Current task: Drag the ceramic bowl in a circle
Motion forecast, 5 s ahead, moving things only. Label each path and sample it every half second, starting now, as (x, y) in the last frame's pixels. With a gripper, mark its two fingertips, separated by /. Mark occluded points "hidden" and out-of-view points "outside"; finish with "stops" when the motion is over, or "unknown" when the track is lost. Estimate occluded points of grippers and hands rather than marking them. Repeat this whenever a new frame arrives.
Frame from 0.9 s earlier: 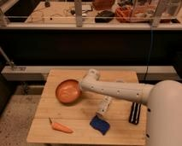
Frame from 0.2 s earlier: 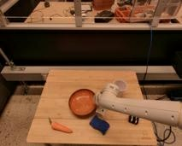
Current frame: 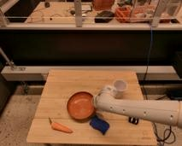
orange ceramic bowl: (81, 106) (66, 109) (61, 101) (70, 96) (82, 97) (78, 102) (69, 107) (65, 105) (67, 94) (73, 95) (77, 105)
robot's right gripper: (94, 103)/(93, 103) (80, 103)/(79, 104) (72, 95)/(70, 96) (81, 93)/(80, 93) (96, 96)/(95, 96) (95, 101)/(94, 101) (81, 108)/(80, 108) (77, 100)/(76, 100) (78, 88)/(77, 88) (87, 89)/(86, 89) (92, 102)/(91, 102)

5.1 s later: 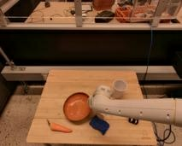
orange ceramic bowl: (77, 107) (66, 108) (64, 102) (69, 99) (69, 105) (69, 111) (64, 104) (69, 100) (76, 97) (72, 110) (64, 112)
robot's right gripper: (91, 103)/(90, 103) (77, 104)/(76, 105) (75, 95)/(74, 95) (87, 93)/(86, 93) (93, 103)/(92, 103) (82, 106)/(81, 107) (75, 99)/(74, 99) (82, 90)/(81, 90) (89, 93)/(87, 93) (88, 107)/(86, 107) (77, 106)/(76, 106)

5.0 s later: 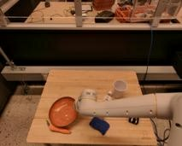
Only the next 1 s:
orange ceramic bowl: (64, 112) (63, 99) (74, 94)
robot's right gripper: (77, 106)/(76, 106) (75, 93)/(74, 93) (86, 91)/(85, 91)

